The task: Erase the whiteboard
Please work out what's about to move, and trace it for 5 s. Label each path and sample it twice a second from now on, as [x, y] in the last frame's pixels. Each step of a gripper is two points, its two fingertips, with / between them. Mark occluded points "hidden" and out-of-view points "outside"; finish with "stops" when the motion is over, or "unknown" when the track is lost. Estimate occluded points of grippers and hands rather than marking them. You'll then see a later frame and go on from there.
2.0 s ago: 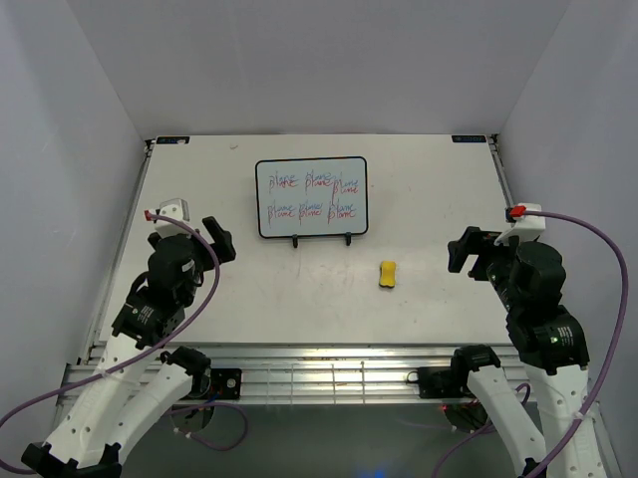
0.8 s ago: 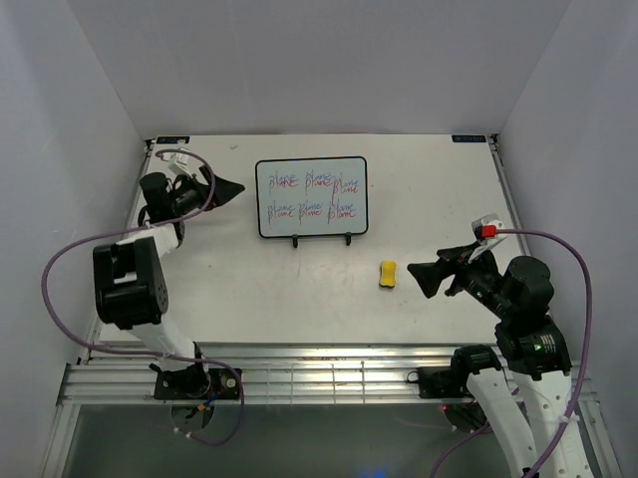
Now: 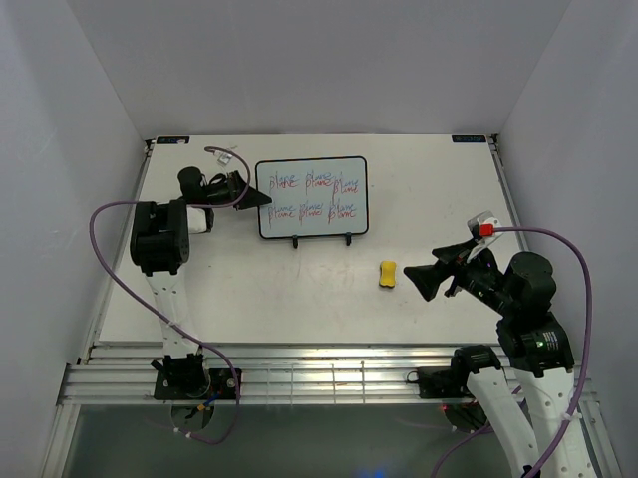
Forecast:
black-framed whiteboard: [312, 197] [312, 197] [312, 197] [312, 197] [313, 196] [318, 184] [323, 185] [304, 236] [294, 263] stops
robot's left gripper: [269, 199]/[271, 199] [270, 200]/[270, 200] [270, 199]/[270, 199] [270, 197]/[270, 197] [270, 193]/[270, 193] [274, 180]/[274, 180] [274, 184]/[274, 185] [260, 245]/[261, 245] [255, 266]/[255, 267] stops
robot's right gripper: [404, 267]/[431, 250] [403, 267]/[430, 250] [402, 268]/[427, 250] [401, 268]/[427, 250] [400, 267]/[426, 253] [403, 262]/[429, 253] [412, 253]/[440, 256] [405, 261]/[433, 265] [383, 268]/[407, 268] [382, 270]/[399, 270] [381, 268]/[398, 269]

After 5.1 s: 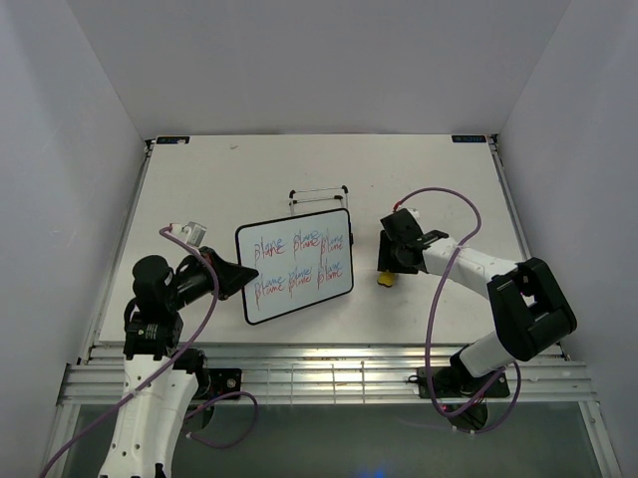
black-framed whiteboard: [295, 266] [297, 267] [300, 268] [298, 268] [297, 270] [298, 272] [298, 273] [298, 273] [301, 274] stops
yellow eraser: [387, 274] [388, 274] [390, 274] [387, 269] [363, 262] [289, 270] [266, 258] [276, 249] [274, 250] [262, 257] [277, 263]
robot's right gripper: [382, 267]/[400, 268] [383, 267]/[399, 270] [384, 269]/[396, 271] [385, 264]/[397, 265] [365, 250]/[375, 247] [278, 268]/[286, 259] [257, 257]/[264, 247] [265, 252]/[273, 243] [279, 243]/[287, 235] [250, 254]/[258, 245] [265, 262]/[274, 254]

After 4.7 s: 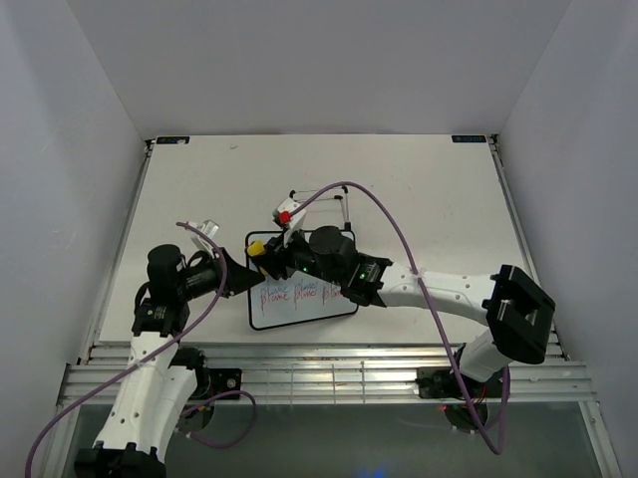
yellow eraser: [260, 258] [292, 268] [313, 257] [307, 250] [319, 245] [317, 250] [346, 260] [350, 264] [341, 267] [354, 266] [346, 251]
robot's right gripper: [254, 257]/[262, 248] [286, 264]/[295, 256] [306, 255]/[315, 249] [266, 254]/[274, 247] [322, 240]/[331, 237] [292, 246]/[301, 242] [333, 255]/[342, 252] [345, 259]/[353, 256] [318, 263]/[325, 259] [349, 263]/[358, 260] [327, 234]/[335, 231]

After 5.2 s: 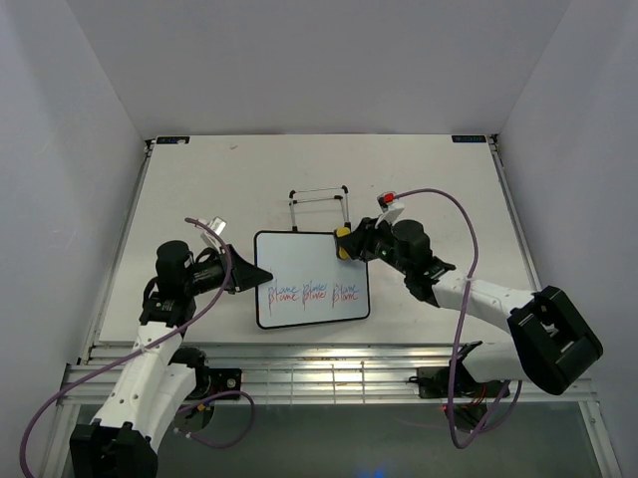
yellow eraser: [343, 244] [354, 254] [326, 249] [350, 255] [315, 284] [306, 291] [299, 294] [283, 299] [299, 289] [287, 280] [278, 269]
robot's right gripper: [339, 238]/[347, 236] [349, 250]/[358, 248] [320, 240]/[328, 238] [351, 245]/[359, 244] [303, 287]/[310, 282] [302, 284]/[312, 282] [285, 292]/[296, 287] [267, 297]/[278, 292] [307, 281]/[318, 278] [281, 279]/[292, 275] [270, 263]/[279, 256]

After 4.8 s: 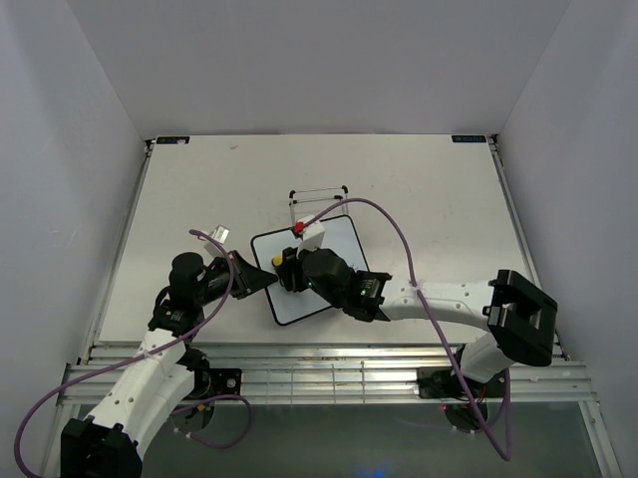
black-framed whiteboard: [312, 271] [315, 278] [315, 282] [316, 281] [318, 277] [319, 273] [320, 274] [323, 279] stops
yellow eraser: [283, 272] [267, 264] [299, 281] [322, 296] [330, 296] [353, 283] [339, 290] [353, 275] [370, 280] [341, 302] [368, 290]
robot's right gripper: [277, 267]/[288, 262] [259, 262]/[267, 253] [286, 275]/[294, 268] [316, 294]/[324, 288] [320, 299]/[329, 293] [361, 277]/[370, 275] [332, 288]/[339, 284] [348, 270]/[357, 268] [367, 277]/[375, 275] [337, 299]/[344, 295] [370, 280]/[378, 280]

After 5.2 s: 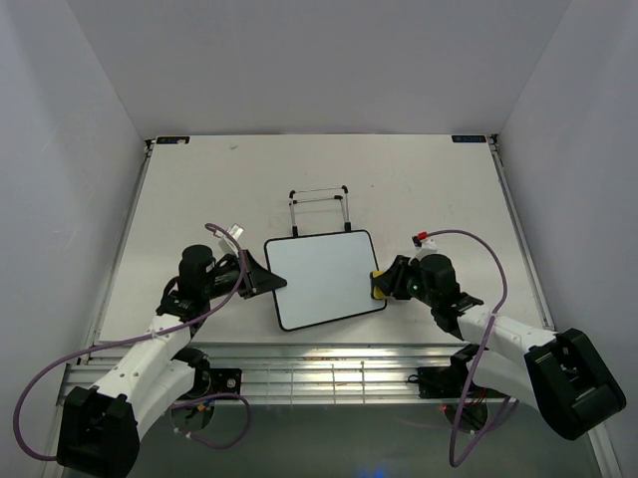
black-framed whiteboard: [325, 280] [328, 284] [328, 283] [328, 280] [328, 280] [329, 282] [331, 285] [333, 288] [333, 290] [335, 294] [333, 296]
yellow eraser: [378, 285] [350, 295] [300, 309] [292, 302] [329, 302] [328, 289] [357, 273] [356, 275] [371, 272] [371, 268] [390, 268]
robot's left gripper: [285, 281]/[286, 281] [288, 284]/[288, 284] [290, 282]/[290, 282] [289, 280]/[289, 280] [289, 282]/[290, 281] [290, 283]/[290, 283] [291, 285]/[291, 285] [292, 287]/[293, 287] [292, 288]/[292, 288] stops
robot's right gripper: [374, 280]/[382, 280] [346, 290]/[352, 287] [292, 307]/[300, 301] [285, 298]/[294, 292] [323, 298]/[333, 294] [310, 285]/[320, 280] [361, 266]/[370, 264] [351, 268]/[359, 265] [369, 267]/[376, 265] [338, 256]/[345, 252] [386, 262]/[394, 262]

